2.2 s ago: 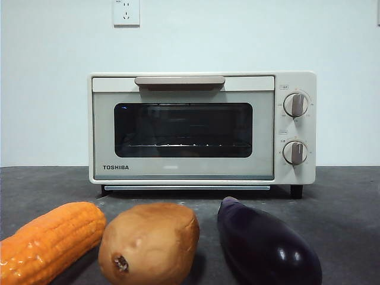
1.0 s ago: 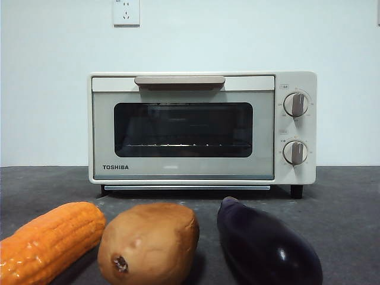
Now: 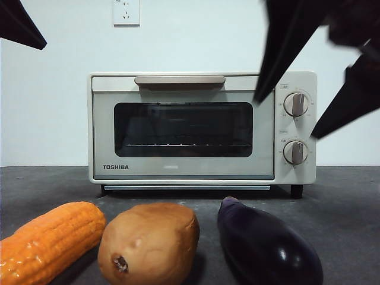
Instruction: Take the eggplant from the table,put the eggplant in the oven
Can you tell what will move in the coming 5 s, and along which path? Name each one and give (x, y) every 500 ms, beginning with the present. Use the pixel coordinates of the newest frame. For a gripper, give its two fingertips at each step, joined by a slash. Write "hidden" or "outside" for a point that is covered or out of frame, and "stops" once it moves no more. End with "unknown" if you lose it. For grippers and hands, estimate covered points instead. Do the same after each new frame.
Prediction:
purple eggplant: (268, 246) (268, 246) (305, 173) (353, 80) hidden hidden hidden (293, 52) (215, 114) (198, 132) (197, 135)
oven door with glass window: (183, 128) (183, 128) (183, 128) (183, 128) (183, 128) (181, 157) (178, 191) stops
left gripper: (42, 49)/(46, 44) (42, 49)/(46, 44) (71, 44)/(75, 39) (123, 46)/(126, 42) (168, 76)/(172, 74) (157, 65)/(161, 62) (129, 58)/(134, 55) (52, 97)/(56, 94) (2, 121)/(5, 117) (7, 119)/(12, 114) (8, 123)/(13, 118)
right gripper: (256, 103)/(313, 137) (218, 209)/(277, 215) (263, 175)/(306, 172) (330, 97)/(356, 92) outside outside outside outside (187, 128)/(198, 117) (177, 147)/(190, 131) (165, 146)/(177, 130)

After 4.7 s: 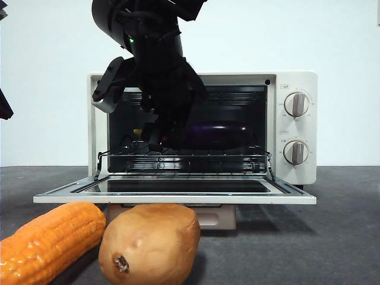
purple eggplant: (197, 135) (197, 135) (197, 135) (197, 135) (197, 135) (198, 130) stops
oven door with glass window: (178, 191) (178, 191) (178, 191) (178, 191) (178, 189) (182, 151) (185, 127) stops
left gripper: (7, 119)/(12, 114) (9, 128)/(14, 123) (20, 197)/(26, 192) (39, 215)/(44, 209) (48, 216)/(53, 210) (79, 172)/(82, 168) (105, 108)/(107, 104) (111, 61)/(112, 58) (74, 57)/(77, 53) (34, 91)/(38, 86) (21, 109)/(25, 103)
right gripper: (175, 148)/(188, 130) (158, 141)/(169, 127) (199, 8)/(204, 4) outside outside outside outside outside (325, 75)/(330, 79) (332, 102)/(336, 107) (336, 117)/(340, 122)

